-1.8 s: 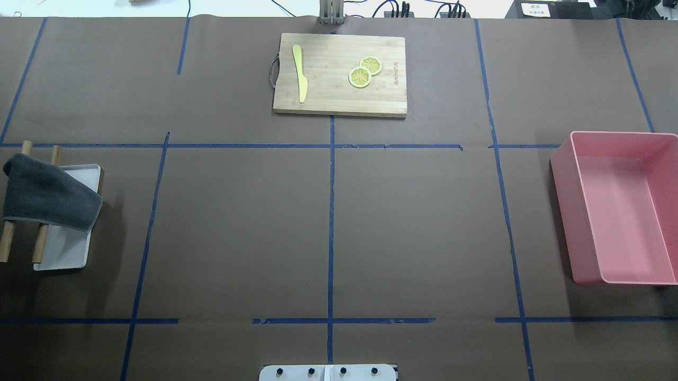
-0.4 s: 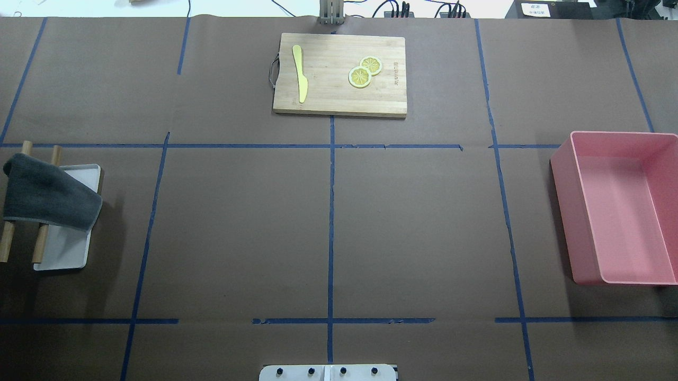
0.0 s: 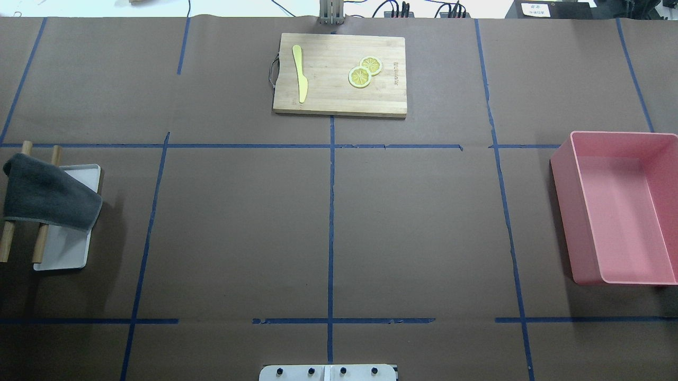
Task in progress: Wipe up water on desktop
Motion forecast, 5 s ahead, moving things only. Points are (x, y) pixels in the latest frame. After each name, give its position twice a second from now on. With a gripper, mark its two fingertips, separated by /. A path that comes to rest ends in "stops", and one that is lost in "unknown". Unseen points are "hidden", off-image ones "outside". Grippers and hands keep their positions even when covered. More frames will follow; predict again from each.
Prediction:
gray and pink cloth: (49, 195) (49, 195) (49, 195) (49, 195) (49, 195) (49, 195) (49, 195) (49, 195) (48, 194) (45, 191) (37, 178)
robot's left gripper: outside outside outside outside outside/(7, 160) outside/(32, 174) outside/(34, 177) (7, 183)/(32, 180) (17, 183)/(25, 181) (17, 182)/(19, 182) outside

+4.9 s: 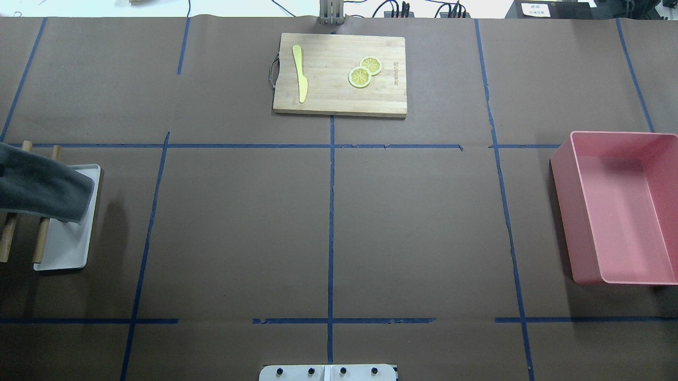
gray and pink cloth: (38, 185) (33, 155) (29, 125) (64, 96) (130, 107) (174, 103) (202, 97) (259, 106) (297, 117) (314, 130) (332, 143)
robot's left gripper: (1, 170)/(3, 170) outside outside (35, 66)/(37, 64) (106, 77)/(108, 76) (156, 73)/(158, 71) (191, 65)/(192, 63) (244, 76)/(245, 74) (287, 82)/(289, 81) (309, 95)/(310, 94) (327, 116)/(328, 114)
robot's right gripper: outside outside outside outside (642, 61)/(677, 57) (503, 62)/(538, 51) (402, 108)/(439, 89) (356, 138)/(395, 116) (336, 159)/(376, 134) (327, 171)/(367, 145) (325, 171)/(364, 146)

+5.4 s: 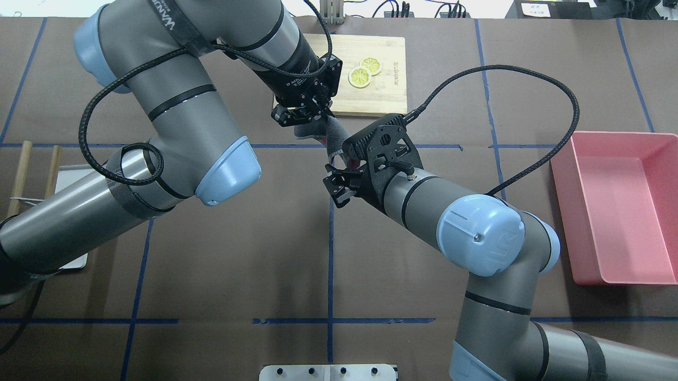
gray and pink cloth: (333, 144) (332, 144) (331, 146) (332, 149) (337, 161) (342, 174) (371, 189) (410, 205) (434, 230) (440, 259) (450, 231)
robot's left gripper: (328, 117)/(329, 116) (327, 117)/(328, 116) (327, 117)/(329, 116) (326, 117)/(329, 114) (307, 123)/(337, 93) (265, 107)/(302, 67) (157, 84)/(196, 44) (59, 66)/(105, 32) outside/(27, 40) outside outside
robot's right gripper: (327, 170)/(357, 150) (330, 167)/(349, 155) (336, 164)/(337, 164) (335, 164)/(336, 164) (336, 164)/(336, 163) (351, 162)/(351, 162) (391, 160)/(392, 159) (441, 171)/(441, 171) (433, 218)/(434, 218) (449, 237)/(449, 237) (455, 206)/(456, 206)

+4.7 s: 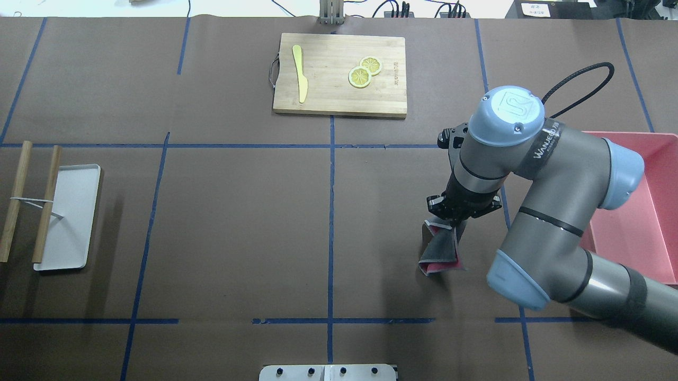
gray and pink cloth: (442, 247) (457, 216) (472, 186) (477, 182) (470, 205) (451, 247) (429, 293) (437, 272) (455, 227) (465, 197) (478, 152)
robot's right gripper: (452, 225)/(453, 225) (462, 190)/(462, 190) (486, 156)/(487, 156) (483, 153)/(483, 153) (451, 189)/(451, 189) (411, 248)/(411, 248) (397, 287)/(397, 287) (428, 240)/(428, 240) (455, 196)/(456, 196) (464, 164)/(465, 164) (475, 126)/(475, 126)

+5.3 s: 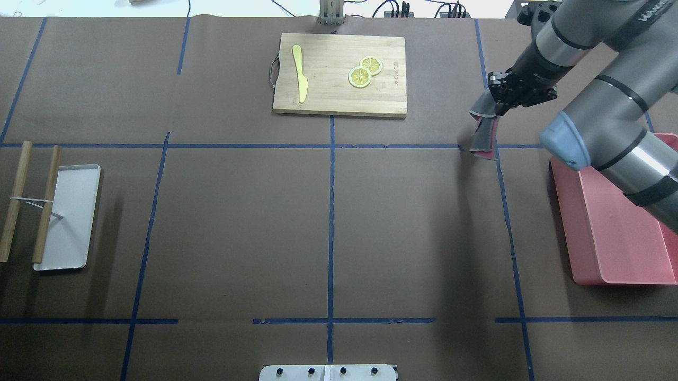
gray and pink cloth: (485, 126) (530, 132) (655, 158) (662, 170) (654, 186) (622, 207) stops
robot's right gripper: (497, 112)/(498, 112) (564, 114)/(564, 114) outside outside outside outside outside outside stops

